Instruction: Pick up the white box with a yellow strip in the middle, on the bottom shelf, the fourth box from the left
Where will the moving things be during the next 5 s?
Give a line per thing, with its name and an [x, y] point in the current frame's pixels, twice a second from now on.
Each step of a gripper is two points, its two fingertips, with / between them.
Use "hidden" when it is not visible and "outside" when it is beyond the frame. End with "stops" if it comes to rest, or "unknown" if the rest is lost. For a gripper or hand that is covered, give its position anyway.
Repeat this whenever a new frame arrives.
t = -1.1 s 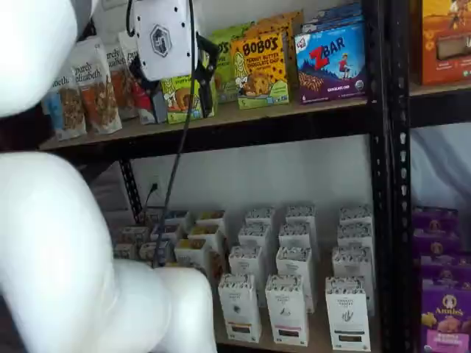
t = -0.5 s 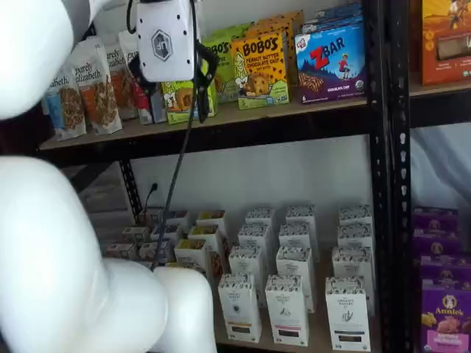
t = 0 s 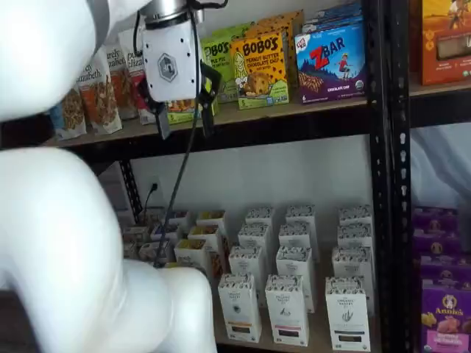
gripper: [167, 130]/[207, 128] [172, 151]/[209, 146] [174, 168]/[210, 165] [174, 178]/[208, 177] [179, 193]/[211, 191] [187, 208]/[216, 205] [192, 225]/[221, 223] [194, 239]/[222, 239] [197, 251]/[224, 250] [201, 262]/[227, 262] [204, 267]/[230, 267]

